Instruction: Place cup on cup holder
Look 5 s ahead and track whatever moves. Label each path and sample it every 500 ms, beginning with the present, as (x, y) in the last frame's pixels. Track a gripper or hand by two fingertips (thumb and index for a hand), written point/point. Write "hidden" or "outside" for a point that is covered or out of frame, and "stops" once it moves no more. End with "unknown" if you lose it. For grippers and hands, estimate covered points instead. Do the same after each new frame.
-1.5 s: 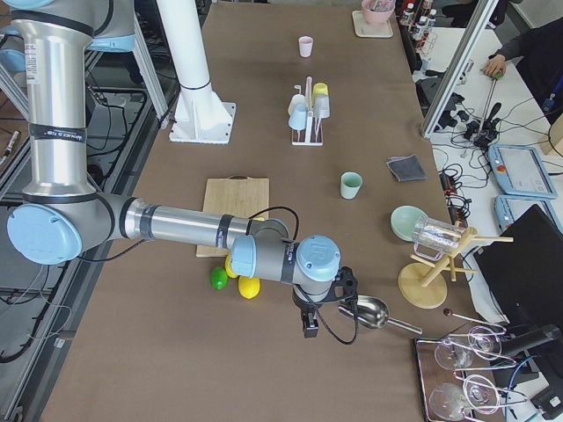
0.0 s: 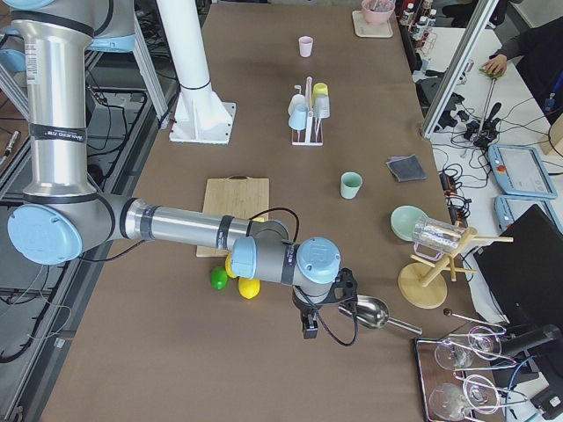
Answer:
clear glass mug: (437, 237) (437, 237) (437, 237) (437, 237) (437, 237) (437, 237) (437, 237) (437, 237) (437, 237) (438, 231) (439, 225)
hand on the left: (503, 72)/(493, 74) (522, 65)/(516, 69) (540, 57)/(539, 65) (556, 51)/(558, 61) outside outside outside outside outside outside outside
robot's left gripper: outside/(309, 0) outside/(309, 0) outside outside outside outside/(313, 3) outside/(318, 3) outside/(323, 7) (319, 3)/(319, 13) (315, 7)/(315, 17) (324, 8)/(317, 16)
robot's right gripper: (302, 296)/(307, 329) (302, 297)/(306, 330) (302, 297)/(306, 330) (303, 295)/(307, 328) (304, 294)/(308, 327) (310, 289)/(316, 322) (321, 275)/(328, 307) (333, 257)/(340, 287) (344, 236)/(351, 264) (349, 227)/(358, 254) (361, 216)/(369, 242)

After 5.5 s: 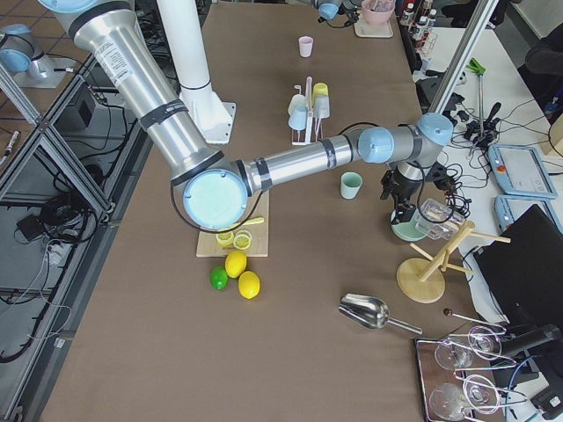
wooden mug tree: (438, 262) (425, 240) (417, 231) stops
clear glass mug: (440, 220) (454, 200) (446, 190) (433, 188) (429, 187) stops
mint green bowl: (409, 223) (411, 218) (414, 214) stops
robot's left gripper: (328, 15)/(318, 21) (328, 23)/(317, 28) (324, 30)/(315, 35) (322, 38)/(314, 43) (319, 43)/(310, 47) (316, 45)/(307, 49) (312, 44)/(303, 48) (309, 43)/(301, 47) (308, 43)/(300, 47) (307, 43)/(300, 47) (312, 44)/(305, 48)
robot's right gripper: (383, 199)/(394, 222) (385, 176)/(395, 197) (379, 177)/(388, 199) (367, 175)/(375, 197) (363, 165)/(369, 186) (360, 145)/(364, 164) (364, 137)/(371, 155) (361, 153)/(368, 171) (361, 156)/(369, 173) (360, 161)/(370, 177) (356, 168)/(369, 184)

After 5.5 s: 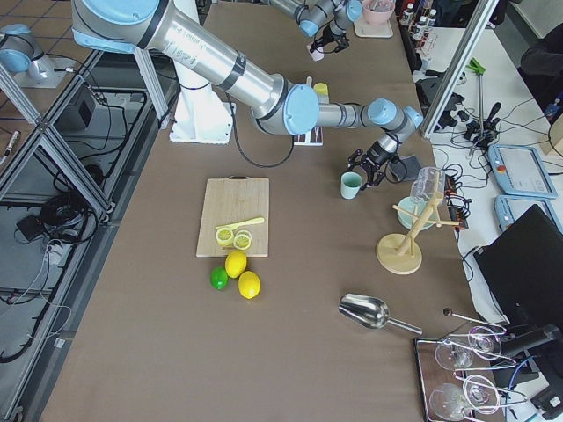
mint green cup: (351, 186) (351, 186) (351, 187) (352, 188) (364, 173) (376, 157) (376, 131) (376, 106) hidden hidden hidden
pink cup: (316, 52) (315, 49) (311, 47) (306, 45) (300, 43) (294, 41) (297, 48) (300, 55) (300, 62) (301, 68) (301, 75)
robot's left gripper: (318, 47)/(310, 52) (316, 45)/(306, 49) (318, 47)/(307, 51) (312, 47)/(300, 50) (304, 38)/(291, 41) (299, 40)/(287, 44) (302, 47)/(292, 52) (303, 53)/(294, 60) (306, 61)/(296, 69) (307, 68)/(297, 75) (305, 72)/(296, 79)
robot's right gripper: (347, 173)/(360, 189) (345, 179)/(361, 194) (342, 185)/(358, 199) (342, 190)/(354, 200) (350, 182)/(361, 193) (366, 159)/(377, 170) (380, 123)/(393, 133) (377, 104)/(389, 114) (376, 106)/(387, 116) (391, 90)/(401, 102) (382, 77)/(391, 90)

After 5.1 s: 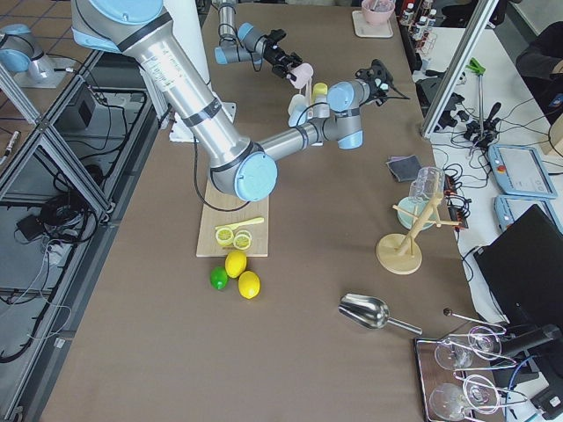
mint green cup: hidden hidden (331, 77) (331, 80) (332, 84) (333, 88) (332, 92) (330, 94) (328, 96) (326, 98) (322, 117)
pink cup: (301, 76) (301, 77) (301, 79) (300, 82) (299, 86) (298, 90) stops
robot's left gripper: (305, 73)/(296, 80) (305, 75)/(296, 82) (305, 77)/(296, 84) (306, 76)/(294, 85) (309, 70)/(297, 79) (320, 45)/(306, 54) (328, 23)/(318, 30) (321, 1)/(318, 10) outside outside outside
robot's right gripper: (378, 77)/(388, 91) (355, 71)/(366, 83) (335, 66)/(346, 77) (328, 69)/(341, 78) (335, 74)/(349, 80) (330, 80)/(344, 86) (330, 83)/(343, 90) (328, 85)/(342, 92) (326, 86)/(339, 93) (323, 87)/(337, 94) (320, 87)/(339, 97)

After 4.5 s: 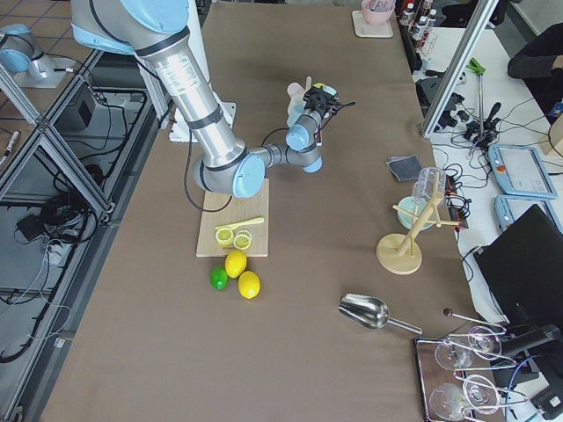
mint green cup: (326, 98) (322, 117) (322, 118) (322, 119) (322, 119) hidden hidden hidden (322, 119) stops
robot's right gripper: (323, 87)/(337, 94) (320, 87)/(339, 97) (335, 82)/(355, 92) (367, 78)/(385, 92) (366, 91)/(380, 108) (336, 104)/(346, 122) (322, 153)/(325, 173) (313, 206)/(314, 230) (305, 262)/(304, 292) (300, 274)/(297, 306) (305, 268)/(304, 300)

